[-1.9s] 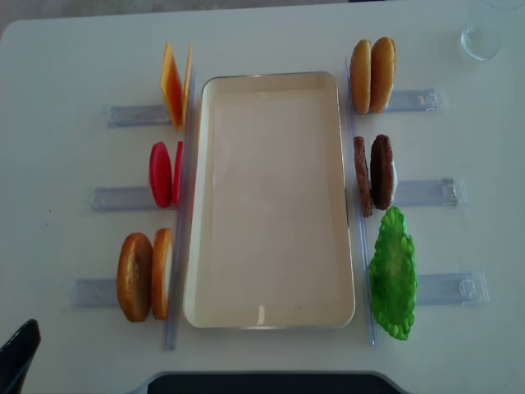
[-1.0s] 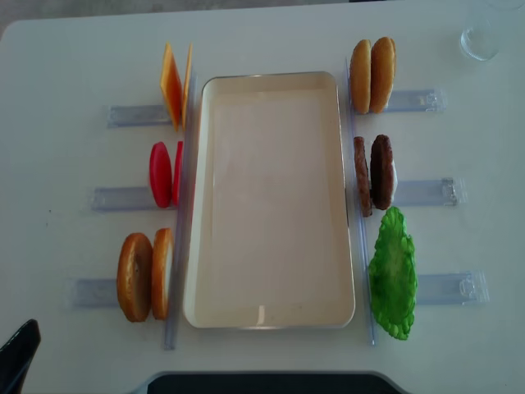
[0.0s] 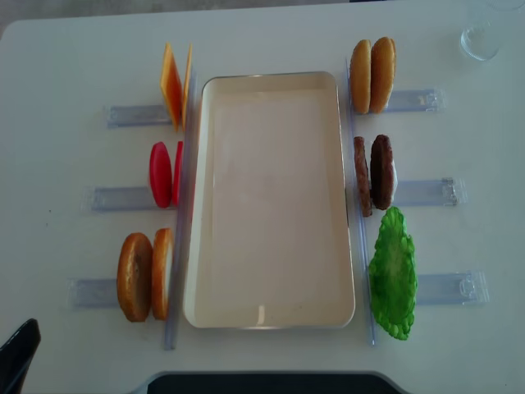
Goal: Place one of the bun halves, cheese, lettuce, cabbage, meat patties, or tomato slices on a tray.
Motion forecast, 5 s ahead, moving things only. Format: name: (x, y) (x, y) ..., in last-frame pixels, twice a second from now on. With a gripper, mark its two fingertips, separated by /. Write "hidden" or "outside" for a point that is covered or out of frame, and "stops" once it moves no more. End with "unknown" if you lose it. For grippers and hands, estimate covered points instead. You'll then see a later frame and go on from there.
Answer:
robot's left gripper: outside/(44, 303) outside/(37, 309) outside/(19, 285) outside/(10, 260) outside/(15, 231) outside/(13, 232) (2, 243)/(45, 228) (37, 244)/(80, 232) (105, 258)/(147, 249) (132, 267)/(173, 260) (137, 266)/(177, 259)

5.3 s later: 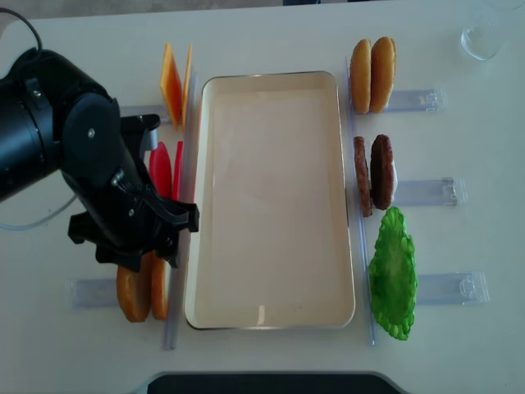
toasted bun half: (162, 274) (162, 274) (162, 274) (162, 274) (162, 274) (160, 274) (158, 266) (156, 256) (153, 245) (147, 231) (140, 216)
robot's left gripper: (136, 267)/(177, 261) (141, 259)/(181, 252) (139, 263)/(179, 256) (141, 275)/(181, 269) (141, 275)/(181, 270) (152, 273)/(165, 272) (153, 278)/(165, 276) (149, 265)/(162, 263) (141, 239)/(154, 238) (133, 233)/(146, 232) (124, 218)/(137, 216)

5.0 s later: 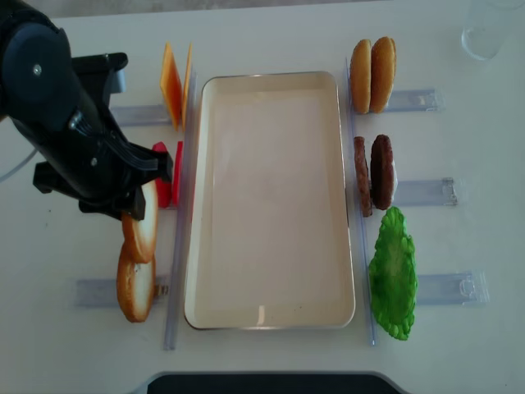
toasted bun half: (140, 216) (189, 197) (235, 191) (269, 196) (284, 200) (286, 211) (288, 219) (290, 226) (287, 223) stops
robot's left gripper: (124, 218)/(137, 216) (187, 199)/(199, 197) (233, 185)/(244, 181) (269, 185)/(279, 182) (297, 189)/(307, 186) (297, 199)/(307, 196) (294, 208)/(303, 204) (300, 218)/(310, 214) (295, 216)/(305, 213) stops

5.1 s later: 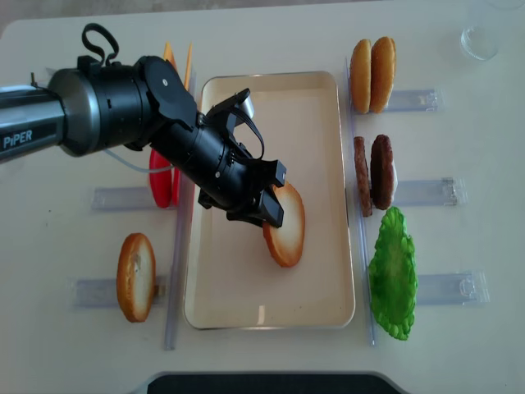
toasted bun half: (284, 223) (284, 216) (282, 217) (279, 222) (270, 233) stops
robot's left gripper: (293, 216)/(302, 213) (292, 209)/(302, 205) (291, 210)/(303, 205) (276, 222)/(297, 215) (253, 237)/(289, 225) (237, 247)/(275, 234) (212, 196)/(254, 186) (131, 139)/(177, 136) (107, 136)/(152, 131) (33, 134)/(78, 125) outside/(31, 130)

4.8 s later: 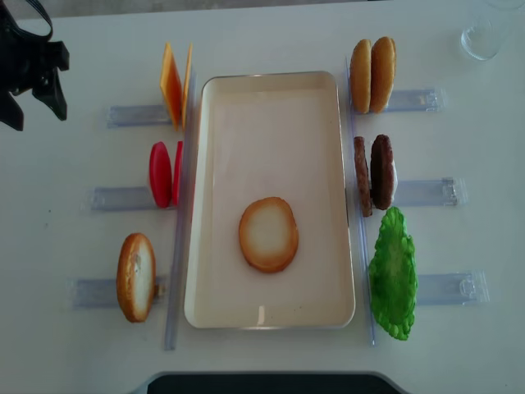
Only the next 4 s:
robot's left gripper: outside/(38, 129) outside/(28, 132) outside/(6, 108) outside outside outside outside outside/(1, 299) outside/(20, 300)

